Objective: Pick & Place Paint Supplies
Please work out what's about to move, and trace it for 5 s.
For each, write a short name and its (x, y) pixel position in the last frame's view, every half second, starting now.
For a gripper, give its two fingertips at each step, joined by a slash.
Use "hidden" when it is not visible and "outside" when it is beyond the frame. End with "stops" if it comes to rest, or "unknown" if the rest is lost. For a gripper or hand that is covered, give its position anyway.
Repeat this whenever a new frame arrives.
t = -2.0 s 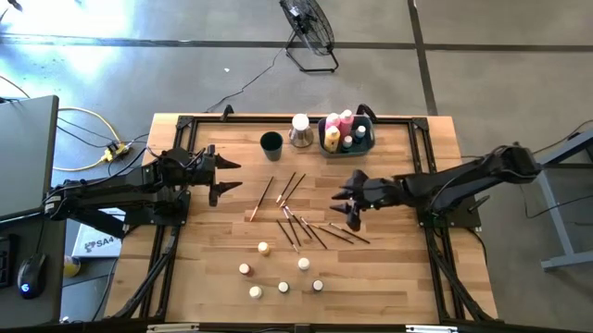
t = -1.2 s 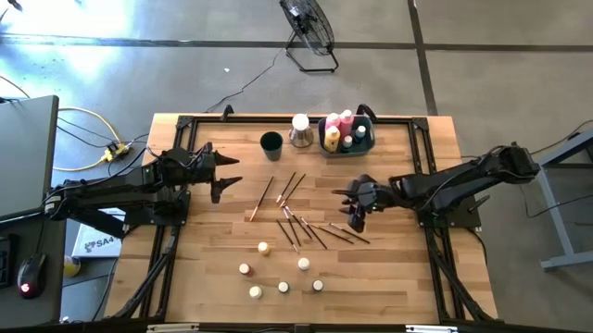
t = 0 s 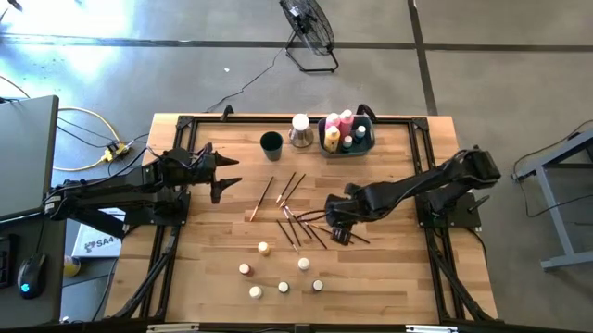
thin black paintbrush: (349, 233) (349, 233) (349, 233) (349, 233) (349, 233) (349, 233) (349, 235) (347, 228) (337, 204) (317, 187) (304, 176)
robot's left gripper: (239, 163)/(242, 178) (239, 164)/(241, 179) (239, 164)/(241, 179) (239, 164)/(241, 179) (239, 164)/(241, 180) (239, 164)/(241, 180) (239, 164)/(241, 180) (239, 166)/(241, 181) (239, 166)/(241, 181) (240, 167)/(242, 182) (258, 166)/(256, 184)
robot's right gripper: (336, 222)/(339, 216) (331, 220)/(333, 214) (330, 221)/(333, 216) (328, 223)/(330, 219) (329, 225)/(331, 221) (330, 225)/(332, 222) (331, 224)/(331, 224) (327, 219)/(327, 219) (320, 193)/(320, 193) (307, 178)/(307, 178) (301, 171)/(302, 171)

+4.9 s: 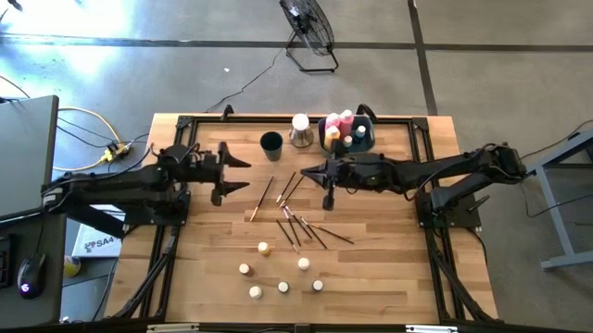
thin black paintbrush: (305, 177) (298, 174) (288, 178) (285, 179) stops
robot's left gripper: (252, 166)/(251, 183) (284, 167)/(281, 184) (289, 171)/(284, 188) (289, 171)/(284, 188) (289, 170)/(284, 187) (289, 169)/(284, 187) (289, 170)/(284, 187) (296, 175)/(293, 192) (296, 174)/(293, 191) (295, 179)/(293, 186) (294, 180)/(294, 182)
robot's right gripper: (302, 172)/(302, 172) (296, 171)/(296, 171) (285, 173)/(285, 173) stops

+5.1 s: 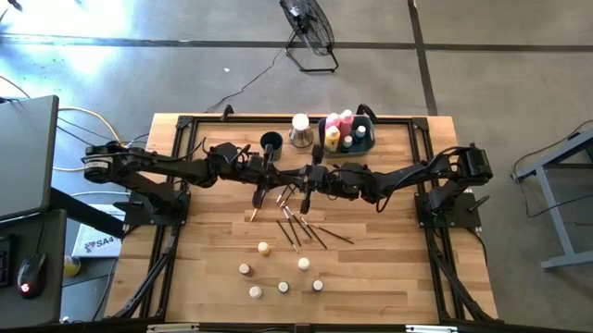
thin black paintbrush: (283, 180) (283, 181) (282, 176) (273, 151) (267, 131) (272, 135) (274, 140) stops
robot's left gripper: (294, 181)/(294, 181) (294, 181)/(294, 182) (294, 180)/(294, 181) (280, 143)/(280, 143) (271, 125)/(272, 125) (275, 130)/(275, 130) (278, 135)/(278, 135) (278, 134)/(279, 138) (277, 124)/(280, 129) (264, 134)/(266, 140) (267, 142)/(269, 148)
robot's right gripper: (281, 173)/(281, 173) (281, 173)/(281, 173) (281, 176)/(284, 168) (300, 181)/(303, 171) (302, 183)/(304, 176) (302, 183)/(304, 177) (302, 183)/(304, 177) (302, 183)/(304, 177) (302, 185)/(304, 178) stops

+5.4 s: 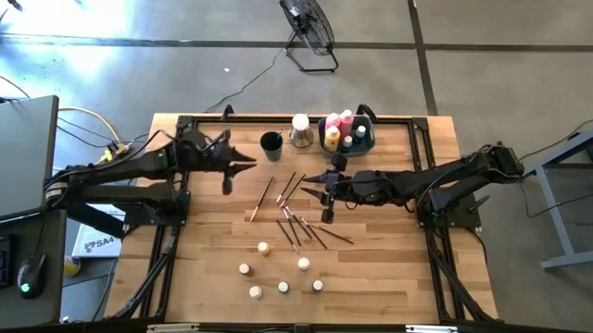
robot's left gripper: (256, 162)/(256, 165) (246, 198)/(245, 199) (244, 219)/(244, 219) (245, 221)/(245, 221) (252, 218)/(252, 218) (245, 231)/(245, 231) (247, 230)/(247, 230) (255, 213)/(254, 214) (257, 210)/(256, 211) stops
robot's right gripper: (303, 188)/(304, 181) (303, 188)/(304, 182) (303, 189)/(304, 182) (303, 189)/(304, 182) (303, 189)/(304, 182) (304, 190)/(305, 183) (304, 195)/(305, 188) (316, 222)/(315, 215) (332, 255)/(329, 247) (337, 263)/(334, 255) (328, 278)/(324, 270)

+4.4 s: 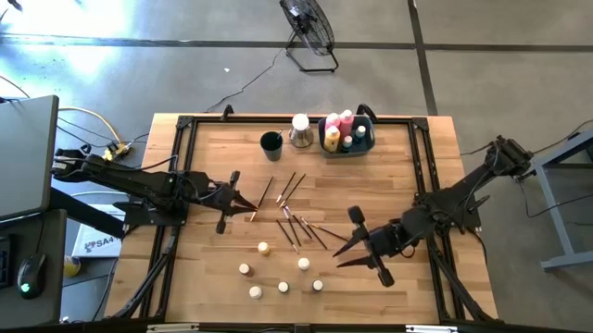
small purple paint bottle with white cap: (317, 287) (317, 287) (317, 287) (317, 287) (317, 287) (317, 287) (317, 287) (316, 287) (315, 287) (316, 280) (318, 274)
robot's right gripper: (339, 265)/(335, 257) (330, 274)/(326, 267) (326, 287)/(322, 280) (322, 290)/(318, 283) (325, 293)/(316, 277) (324, 294)/(315, 279) (323, 293)/(314, 278) (323, 294)/(314, 279) (322, 296)/(313, 282) (319, 293)/(315, 285) (320, 288)/(316, 281)

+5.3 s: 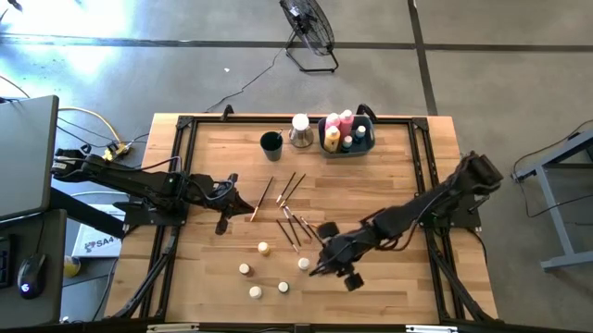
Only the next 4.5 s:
small purple paint bottle with white cap: (319, 270) (333, 218) (348, 169) (358, 146) (360, 142) (362, 139) (360, 142) stops
robot's right gripper: (323, 272)/(320, 264) (334, 218)/(332, 209) (350, 162)/(352, 155) (356, 145)/(359, 139) (359, 138)/(362, 133) (361, 136)/(365, 131) (356, 139)/(360, 135) (354, 142)/(359, 136) (356, 140)/(361, 133) (359, 152)/(361, 145)

